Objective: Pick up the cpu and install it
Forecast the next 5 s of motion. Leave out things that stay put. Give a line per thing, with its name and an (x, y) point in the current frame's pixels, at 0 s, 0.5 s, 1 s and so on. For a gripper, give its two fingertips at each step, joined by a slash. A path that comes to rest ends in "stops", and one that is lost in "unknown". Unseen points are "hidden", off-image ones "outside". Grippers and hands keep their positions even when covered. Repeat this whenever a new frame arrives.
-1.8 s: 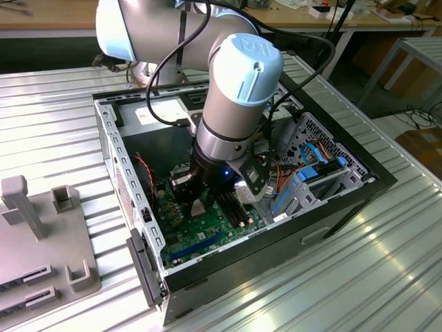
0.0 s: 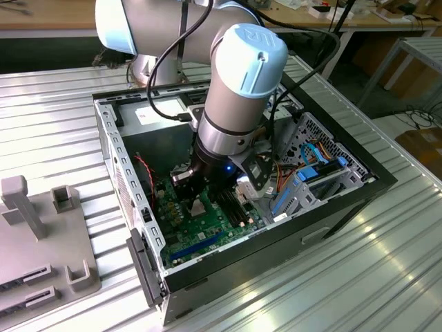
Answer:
gripper: (210, 199)/(190, 205) (211, 199)/(190, 205) (211, 199)/(190, 205) (211, 199)/(190, 205) (208, 200)/(192, 204) (201, 202)/(198, 203) stops

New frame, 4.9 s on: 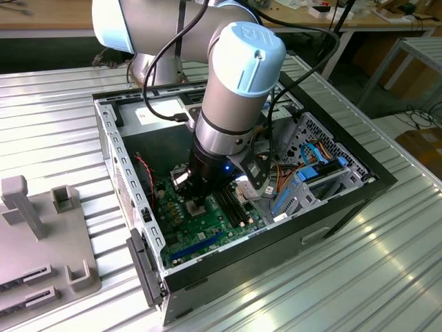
gripper: (198, 203)/(198, 203) (198, 203)/(198, 203) (199, 201)/(199, 201) (200, 200)/(199, 200) (203, 199)/(203, 199) (205, 198)/(205, 198) (207, 194)/(207, 194) (209, 189)/(208, 189) (209, 188)/(209, 189) (210, 188)/(210, 188) (213, 187)/(213, 187)

